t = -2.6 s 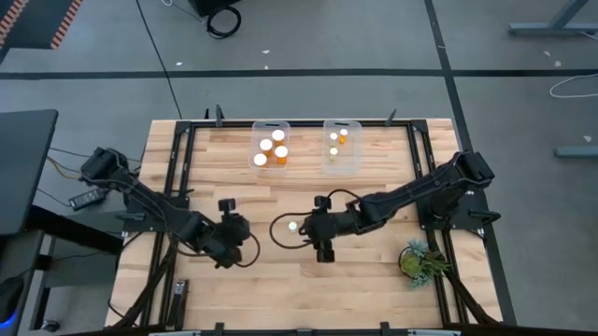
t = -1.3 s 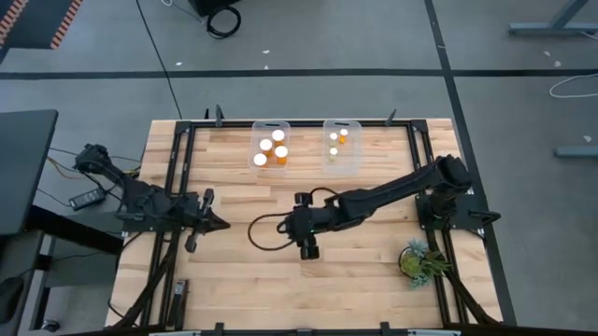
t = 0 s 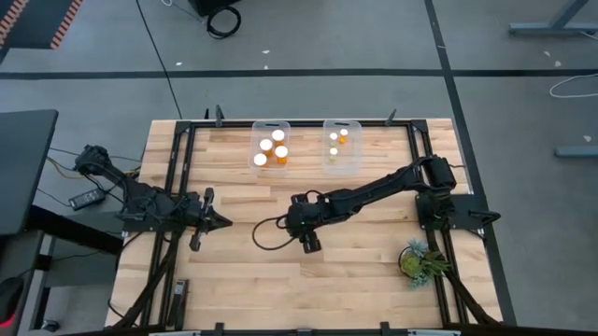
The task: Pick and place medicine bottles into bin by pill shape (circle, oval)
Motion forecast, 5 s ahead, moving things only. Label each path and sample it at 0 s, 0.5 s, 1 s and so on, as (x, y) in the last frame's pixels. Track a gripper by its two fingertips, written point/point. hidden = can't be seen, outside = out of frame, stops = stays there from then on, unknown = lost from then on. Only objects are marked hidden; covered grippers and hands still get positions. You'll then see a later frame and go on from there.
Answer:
robot's right gripper: (294, 237)/(292, 224) (296, 234)/(294, 224) (296, 233)/(295, 226) (298, 220)/(297, 212) (306, 190)/(305, 182) (316, 164)/(317, 157) (331, 152)/(334, 145) (341, 144)/(345, 139) (344, 149)/(348, 144) (341, 159)/(344, 153) (341, 162)/(344, 157)

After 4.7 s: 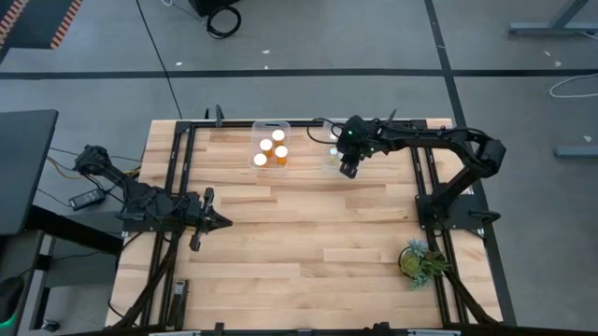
robot's right gripper: (341, 162)/(343, 157) (340, 163)/(342, 158) (340, 164)/(342, 158) (340, 165)/(344, 158) (341, 163)/(346, 155) (344, 162)/(348, 154) (346, 162)/(350, 153) (350, 161)/(355, 152) (356, 153)/(361, 145) (372, 142)/(377, 131) (400, 140)/(403, 129)

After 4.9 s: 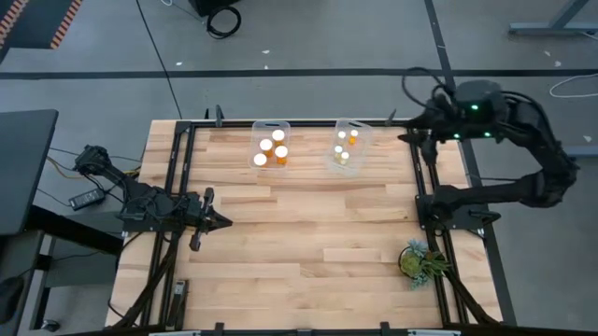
robot's left gripper: (233, 223)/(233, 225) (233, 223)/(233, 225) (233, 223)/(233, 225) (233, 223)/(233, 225) (233, 223)/(233, 225) (233, 223)/(233, 225) (233, 223)/(233, 225) (236, 207)/(236, 209) (241, 203)/(240, 205) stops
robot's right gripper: (396, 140)/(399, 129) (404, 153)/(406, 141) (396, 178)/(395, 167) (389, 195)/(385, 187) (380, 212)/(376, 203) (373, 206)/(370, 196) stops

